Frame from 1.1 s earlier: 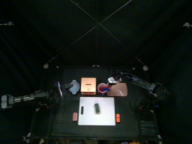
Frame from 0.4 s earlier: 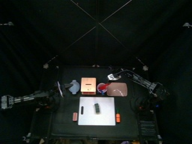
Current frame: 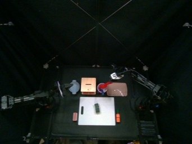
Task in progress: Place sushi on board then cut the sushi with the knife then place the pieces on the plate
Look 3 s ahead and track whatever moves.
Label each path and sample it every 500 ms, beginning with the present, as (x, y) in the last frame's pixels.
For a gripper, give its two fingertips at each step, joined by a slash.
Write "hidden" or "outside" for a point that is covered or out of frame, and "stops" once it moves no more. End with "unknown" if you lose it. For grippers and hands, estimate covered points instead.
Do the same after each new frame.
red knife: (107, 84) (111, 84) (108, 88) (103, 93) (100, 96) (99, 97) (98, 97)
left gripper: (73, 84)/(73, 85) (73, 84)/(73, 85) (75, 86)/(75, 89) (78, 88)/(78, 93) (81, 90)/(81, 97) (84, 91)/(85, 98) (88, 92)/(89, 100)
right gripper: (111, 81)/(112, 82) (115, 82)/(116, 83) (113, 86)/(114, 87) (110, 91)/(110, 93) (107, 95)/(107, 96) (106, 96)/(106, 97) (104, 96)/(104, 98)

